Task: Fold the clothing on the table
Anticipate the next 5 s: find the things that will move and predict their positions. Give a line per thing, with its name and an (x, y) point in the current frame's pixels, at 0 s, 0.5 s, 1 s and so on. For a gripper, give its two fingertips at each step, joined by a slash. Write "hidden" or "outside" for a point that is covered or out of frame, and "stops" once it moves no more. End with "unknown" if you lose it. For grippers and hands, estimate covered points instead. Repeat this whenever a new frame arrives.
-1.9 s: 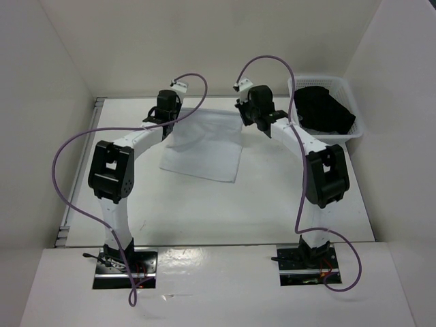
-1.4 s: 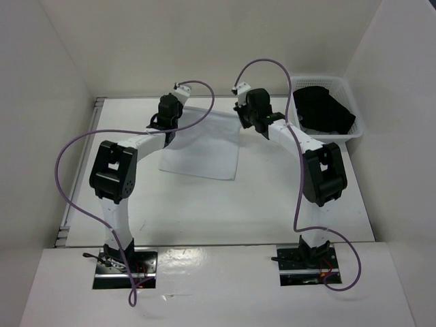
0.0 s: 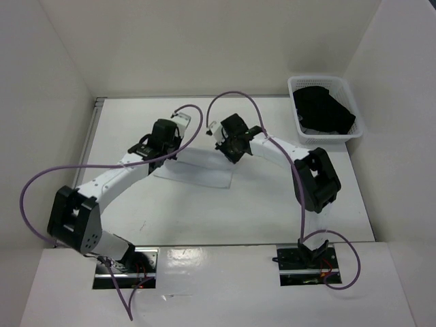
white garment: (197, 168) (202, 195) (202, 206) (199, 185) (198, 172) (197, 163) (195, 174) (195, 176) (196, 176) (200, 176) (210, 176)
robot's left gripper: (173, 147)/(173, 147) (169, 171)/(169, 171) (167, 182)/(167, 182) (172, 137)/(172, 137) (169, 118)/(169, 118) (160, 130)/(160, 130) (151, 149)/(162, 162) (135, 148)/(154, 161) (116, 150)/(140, 153) (117, 162)/(139, 164) (116, 162)/(139, 164)
robot's right gripper: (231, 158)/(231, 158) (241, 186)/(241, 186) (240, 187)/(240, 187) (238, 149)/(238, 149) (245, 121)/(245, 121) (233, 142)/(233, 142) (234, 189)/(235, 172) (228, 185)/(234, 168) (212, 173)/(225, 159) (193, 180)/(207, 166) (191, 179)/(205, 164)

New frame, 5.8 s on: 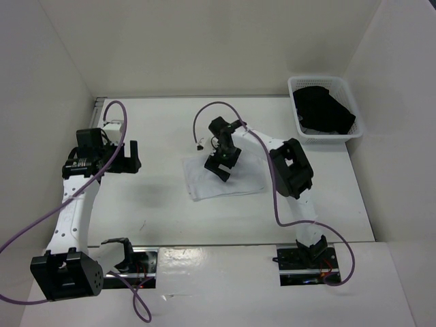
white garment: (225, 176) (225, 179) (225, 179) (225, 179) (225, 179) (224, 179) (217, 176) (212, 174) stops
robot's left gripper: (118, 162)/(140, 164) (153, 164)/(164, 163) (173, 174)/(182, 172) (186, 176)/(193, 172) (192, 175)/(192, 175) (189, 175)/(189, 175) (184, 175)/(184, 175) (178, 173)/(178, 173) stops
robot's right gripper: (224, 181)/(232, 165) (222, 178)/(229, 161) (236, 165)/(246, 147) (234, 170)/(243, 154) (232, 171)/(242, 155) (253, 157)/(266, 151) (251, 165)/(261, 161) (250, 168)/(259, 166) (248, 166)/(254, 165) (242, 167)/(246, 167) (243, 168)/(245, 168)

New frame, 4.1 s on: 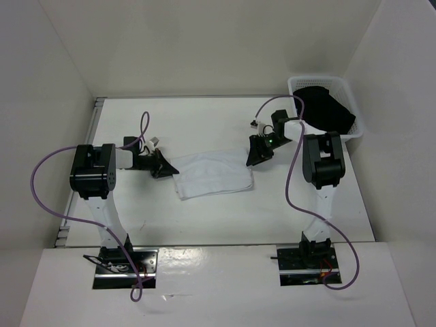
white garment: (212, 174) (212, 174) (212, 174) (213, 172) (210, 172) (204, 173) (199, 174) (196, 176) (193, 176) stops
robot's right gripper: (246, 165)/(252, 165) (242, 167)/(246, 167) (244, 168)/(245, 168) (246, 167)/(246, 167) (244, 157)/(244, 157) (226, 159)/(226, 159) (210, 163)/(210, 163) (193, 165)/(193, 165) (181, 168)/(181, 168) (178, 176)/(178, 176) (178, 172)/(178, 172)

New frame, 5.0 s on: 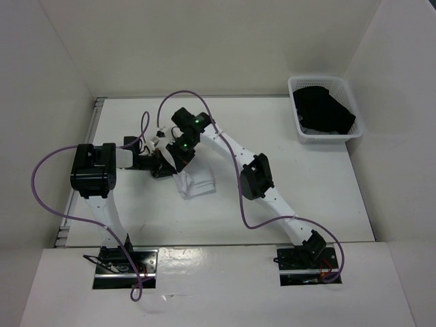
white garment: (191, 176) (193, 176) (183, 176) (173, 175) (170, 174) (170, 174) (170, 174) (170, 174) (169, 174) (167, 175) (165, 175)
robot's left gripper: (179, 173)/(179, 173) (179, 173)/(179, 173) (179, 173)/(179, 173) (162, 172)/(163, 172) (142, 167)/(148, 163) (157, 139)/(162, 139) (179, 161)/(182, 160) (164, 173)/(170, 171) (151, 172)/(158, 171) (147, 180)/(152, 177) (122, 165)/(129, 163)
robot's right gripper: (178, 172)/(178, 172) (176, 178)/(180, 172) (176, 189)/(179, 180) (197, 175)/(201, 163) (208, 178)/(214, 166) (209, 178)/(215, 165) (210, 179)/(216, 166) (212, 177)/(218, 165) stops

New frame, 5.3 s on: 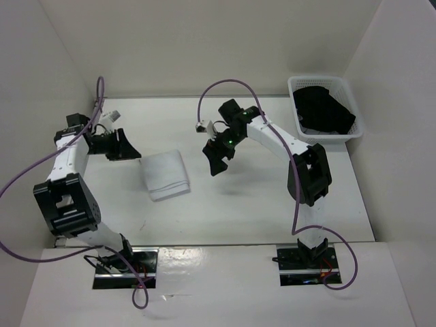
white garment: (165, 175) (165, 175) (165, 175) (184, 188) (209, 205) stops
robot's left gripper: (136, 157)/(141, 156) (152, 169)/(154, 168) (155, 174)/(157, 172) (178, 183)/(180, 184) (201, 205)/(203, 209) (186, 150)/(196, 166) (109, 161)/(135, 163) (95, 164)/(123, 162) stops
robot's right gripper: (212, 174)/(218, 160) (212, 175)/(218, 161) (212, 175)/(218, 161) (222, 159)/(231, 147) (248, 141)/(261, 129) (267, 145)/(284, 133) (289, 161)/(311, 155) (303, 159)/(329, 156) stops

